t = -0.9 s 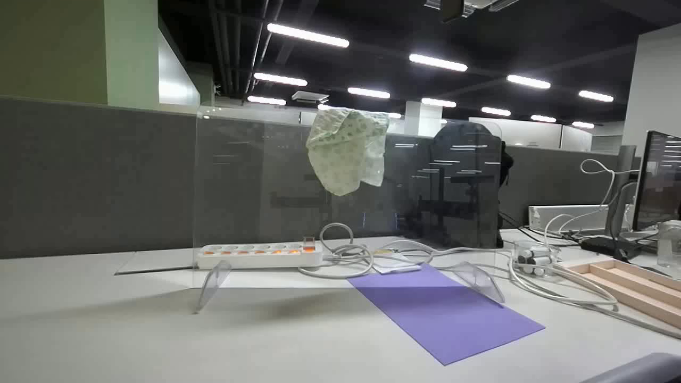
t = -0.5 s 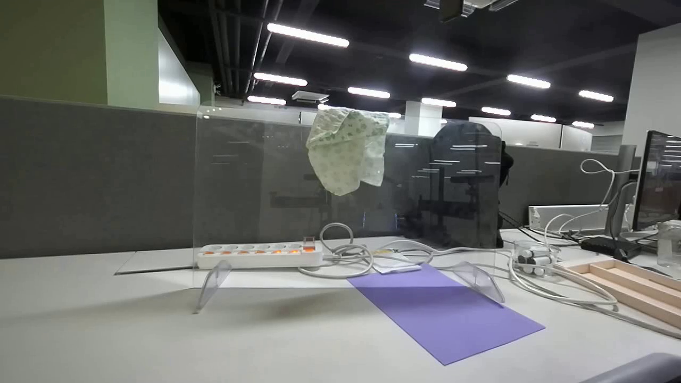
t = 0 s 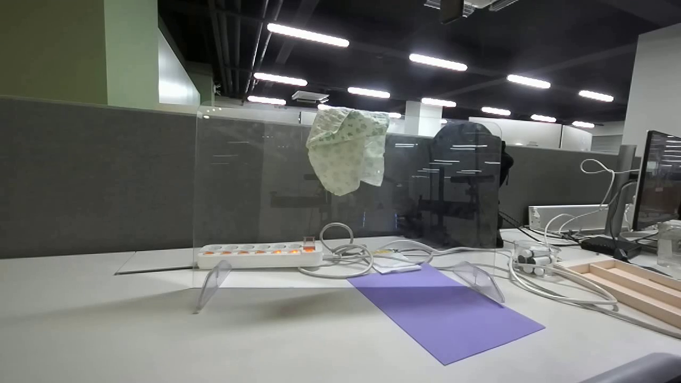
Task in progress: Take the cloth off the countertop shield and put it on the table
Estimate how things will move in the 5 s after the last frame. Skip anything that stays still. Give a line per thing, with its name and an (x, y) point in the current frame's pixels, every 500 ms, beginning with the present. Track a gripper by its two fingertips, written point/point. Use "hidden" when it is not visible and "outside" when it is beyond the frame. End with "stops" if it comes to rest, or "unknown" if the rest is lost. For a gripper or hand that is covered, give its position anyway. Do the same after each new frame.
black robot gripper: (389, 0)/(449, 22) (385, 13)/(462, 29) (399, 27)/(470, 43) (414, 41)/(478, 57) (419, 61)/(479, 73) (411, 71)/(468, 76) (403, 80)/(459, 79) (386, 93)/(432, 97) (363, 102)/(409, 110) (356, 107)/(402, 114) (357, 113)/(400, 116)

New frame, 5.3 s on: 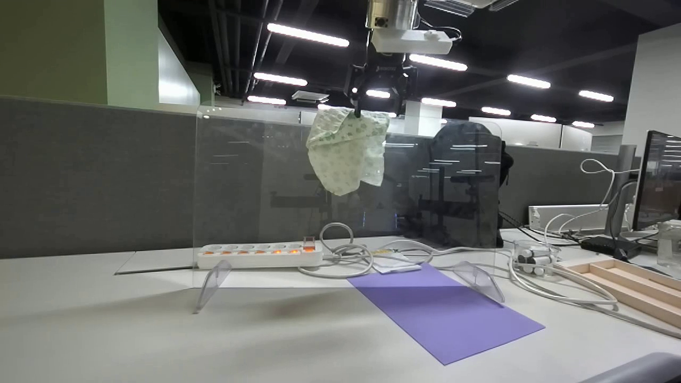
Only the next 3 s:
green patterned cloth: (347, 148) (347, 148) (346, 148) (344, 148) (343, 149) (355, 182) (390, 276)
black robot gripper: (358, 117)/(398, 118) (359, 126)/(395, 124) (367, 139)/(383, 137) (367, 145)/(377, 144) (367, 151)/(371, 150) (379, 179)/(383, 177) (394, 207)/(398, 206)

